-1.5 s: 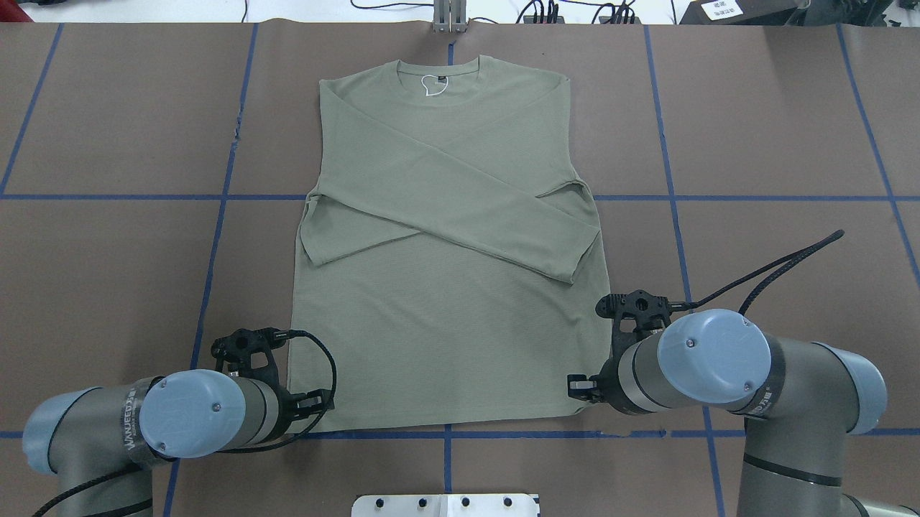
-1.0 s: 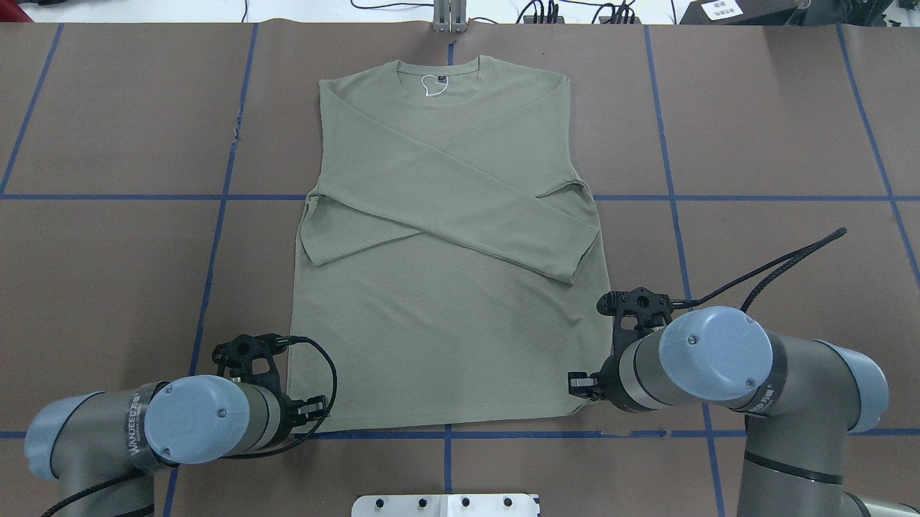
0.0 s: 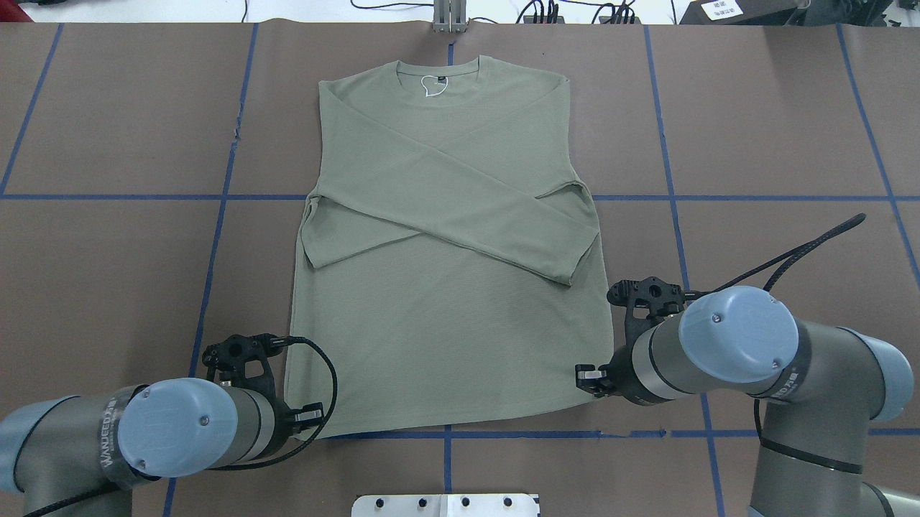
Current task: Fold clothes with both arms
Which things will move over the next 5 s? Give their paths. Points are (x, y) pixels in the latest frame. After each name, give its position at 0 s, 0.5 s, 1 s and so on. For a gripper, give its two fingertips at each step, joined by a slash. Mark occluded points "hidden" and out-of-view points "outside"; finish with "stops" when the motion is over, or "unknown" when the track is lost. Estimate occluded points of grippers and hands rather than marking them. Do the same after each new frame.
olive green long-sleeve shirt: (448, 253) (451, 278) (453, 304) (453, 276) (453, 249) (448, 236) (447, 229) (447, 222) stops
robot's left gripper: (295, 424)/(299, 423) (286, 462)/(291, 461) (285, 510)/(290, 509) (278, 399)/(283, 399) (279, 291)/(284, 290) (277, 219)/(281, 219) (286, 191)/(290, 190) (294, 170)/(297, 169) (294, 162)/(297, 161) (287, 157)/(291, 156) (297, 151)/(300, 150)
robot's right gripper: (598, 389)/(600, 389) (642, 418)/(644, 418) (656, 455)/(659, 455) (637, 360)/(640, 360) (625, 261)/(627, 262) (605, 195)/(607, 196) (581, 150)/(583, 150) (581, 138)/(583, 138) (574, 128)/(575, 128) stops

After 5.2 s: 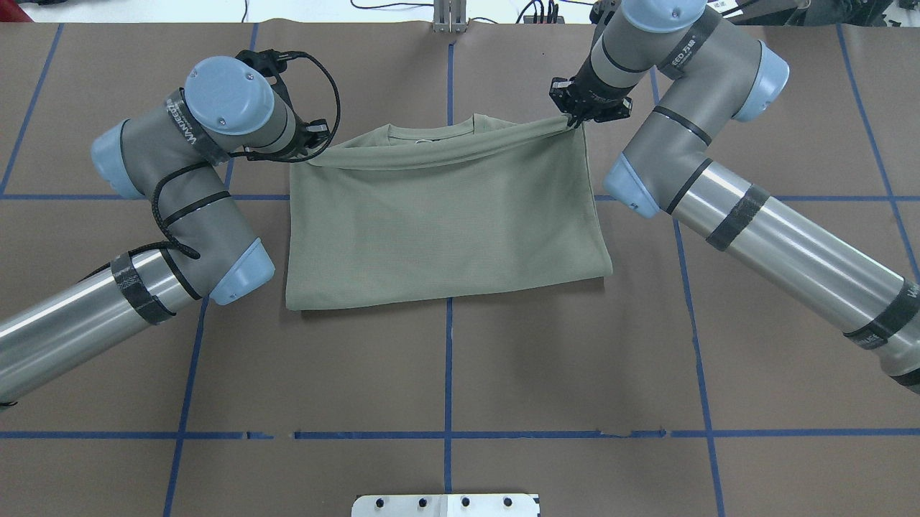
olive green long-sleeve shirt: (447, 215) (447, 215) (447, 215) (447, 215) (447, 215) (447, 215) (461, 226) (506, 268) (560, 327) (578, 355) (578, 355)
robot's left gripper: (299, 150)/(303, 150) (284, 149)/(309, 142) (267, 139)/(320, 125) (269, 141)/(322, 126) (270, 143)/(324, 127) (271, 142)/(325, 127) (275, 145)/(329, 129) (277, 145)/(330, 130) (279, 153)/(333, 138) (290, 166)/(343, 152) (339, 251)/(392, 235)
robot's right gripper: (571, 122)/(574, 123) (561, 120)/(586, 126) (564, 162)/(614, 171) (580, 240)/(630, 248) (576, 264)/(623, 270) (587, 273)/(598, 274) (607, 284)/(609, 284) (657, 368)/(659, 368) (684, 500)/(686, 500) outside (654, 455)/(717, 467)

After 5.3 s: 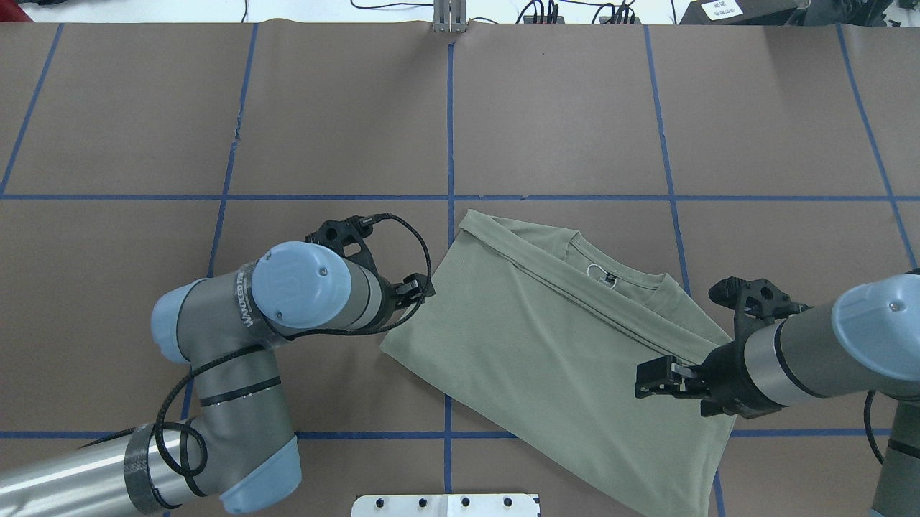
olive green long-sleeve shirt: (578, 355) (578, 355) (578, 355) (577, 354) (573, 351) (534, 325) (497, 291) (482, 261) (478, 249) stops
robot's left gripper: (369, 317)/(420, 296) (381, 356)/(428, 334) (382, 358)/(420, 340) (390, 355)/(410, 345) (393, 328)/(397, 326) (364, 248)/(368, 246) (358, 177)/(362, 175) (383, 124)/(387, 123) (399, 105)/(403, 104) (360, 90)/(403, 81) (304, 130)/(352, 122)
robot's right gripper: (638, 391)/(698, 408) (622, 356)/(681, 375) (618, 348)/(676, 367) (619, 345)/(677, 364) (622, 339)/(679, 359) (628, 325)/(685, 346) (629, 318)/(686, 340) (624, 314)/(680, 336) (619, 311)/(675, 333) (602, 301)/(657, 323) (559, 299)/(613, 315)

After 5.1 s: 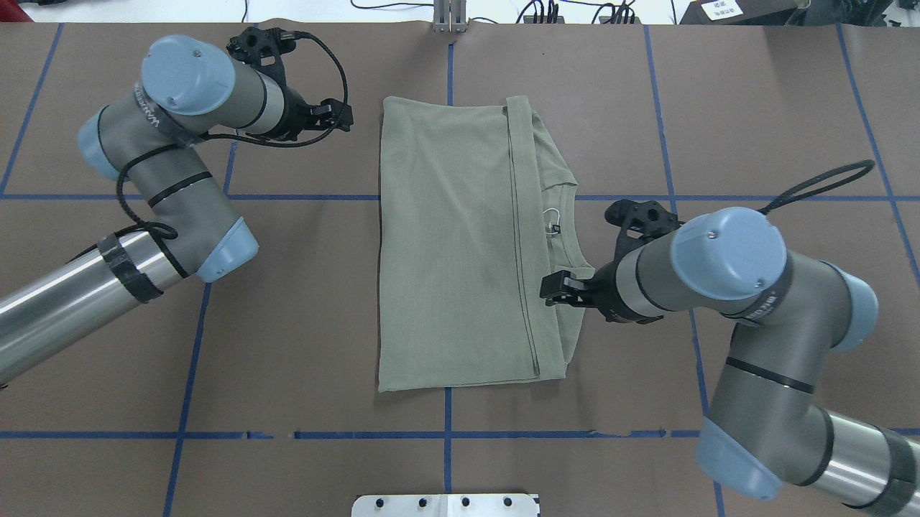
robot's left gripper: (300, 133)/(348, 125) (298, 174)/(352, 167) (302, 191)/(358, 185) (305, 196)/(360, 191) (307, 198)/(362, 193) stops
robot's right gripper: (551, 299)/(606, 314) (510, 312)/(565, 315) (515, 331)/(569, 329) (526, 337)/(580, 332) (533, 336)/(586, 330) (558, 331)/(612, 323) (601, 333)/(656, 323) (556, 315)/(611, 305) (546, 338)/(599, 325) (551, 340)/(604, 328) (578, 336)/(631, 324)

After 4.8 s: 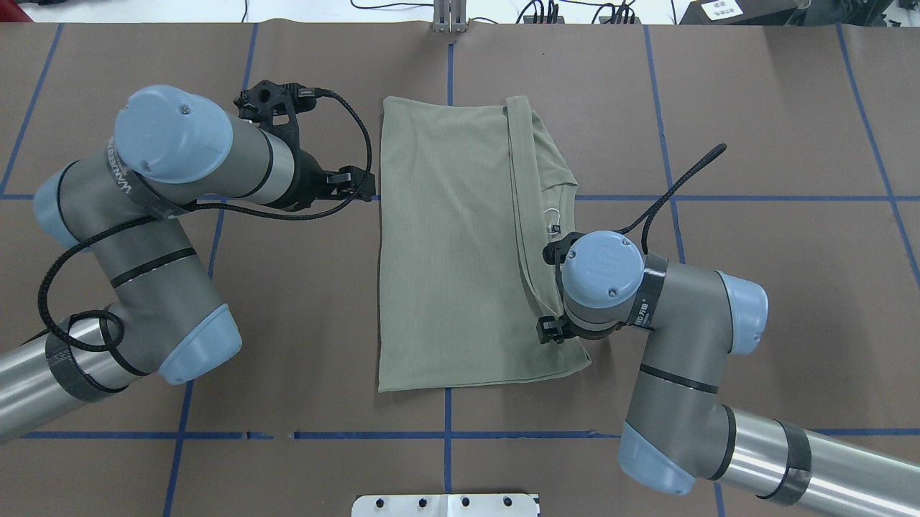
robot's left gripper: (312, 199)/(367, 194) (314, 200)/(369, 194) (314, 199)/(369, 194) (312, 198)/(368, 192) (314, 187)/(371, 180) stops
robot's right gripper: (562, 337)/(614, 325) (603, 335)/(656, 323) (589, 304)/(644, 292) (540, 266)/(593, 253) (547, 253)/(597, 237) (540, 246)/(589, 231) (546, 235)/(595, 220) (575, 229)/(623, 214) (574, 213)/(623, 198) (531, 187)/(580, 173) (518, 196)/(563, 181)

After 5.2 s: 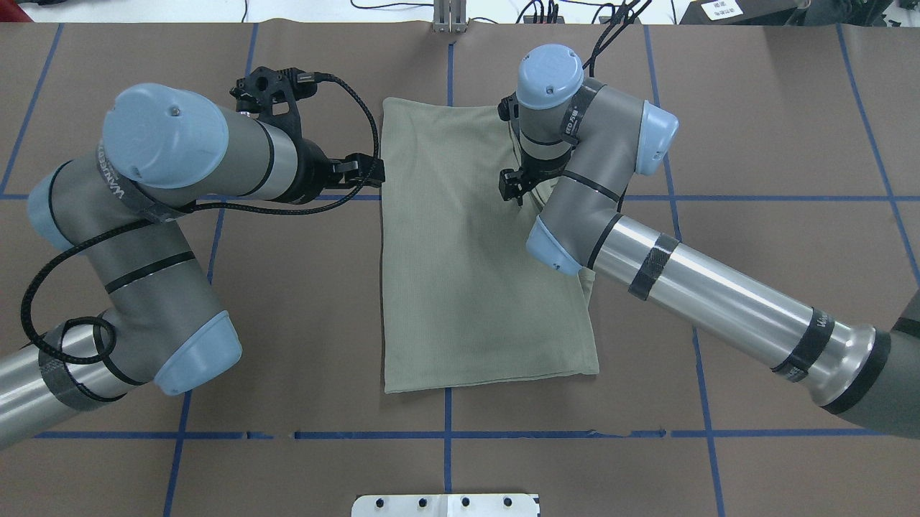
robot's right gripper: (521, 201)/(566, 185) (527, 204)/(572, 187) (538, 200)/(583, 184) (555, 188)/(600, 172) (569, 186)/(615, 171) (548, 165)/(595, 150) (528, 153)/(573, 137) (526, 148)/(569, 132) (539, 137)/(583, 122) (556, 122)/(601, 108) (549, 116)/(596, 105)

